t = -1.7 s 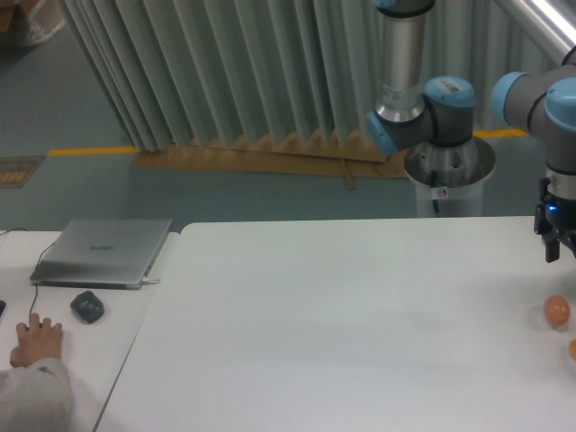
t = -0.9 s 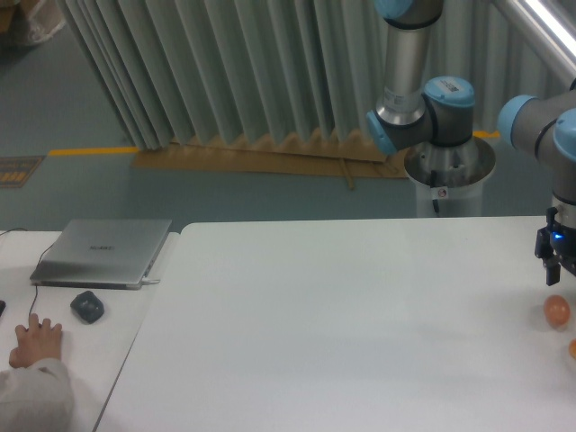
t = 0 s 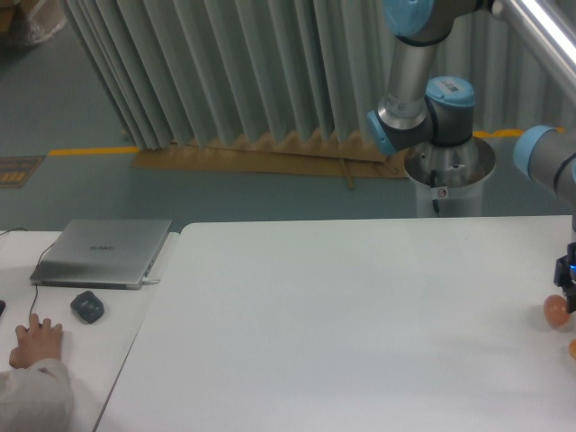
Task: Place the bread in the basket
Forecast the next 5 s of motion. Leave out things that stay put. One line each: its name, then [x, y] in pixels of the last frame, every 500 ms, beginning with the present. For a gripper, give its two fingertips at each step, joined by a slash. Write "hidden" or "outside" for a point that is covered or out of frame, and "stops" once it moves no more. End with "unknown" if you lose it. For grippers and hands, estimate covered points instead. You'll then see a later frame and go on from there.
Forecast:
gripper: outside/[561, 319] outside outside outside outside outside outside outside outside outside outside

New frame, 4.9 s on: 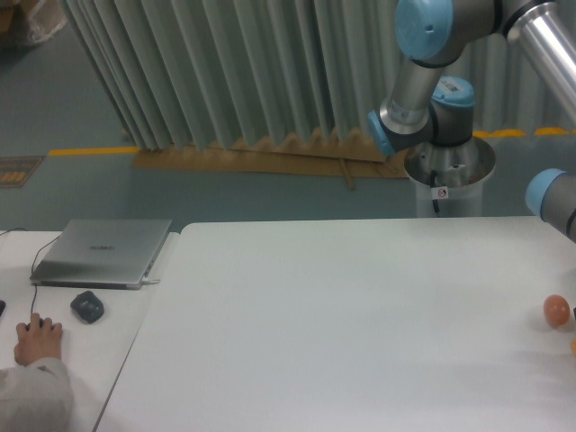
orange-brown bread: [574, 347] [568, 327] [565, 306] hidden hidden hidden hidden hidden hidden hidden hidden
gripper: outside outside/[574, 337] outside/[563, 307] outside outside outside outside outside outside outside outside

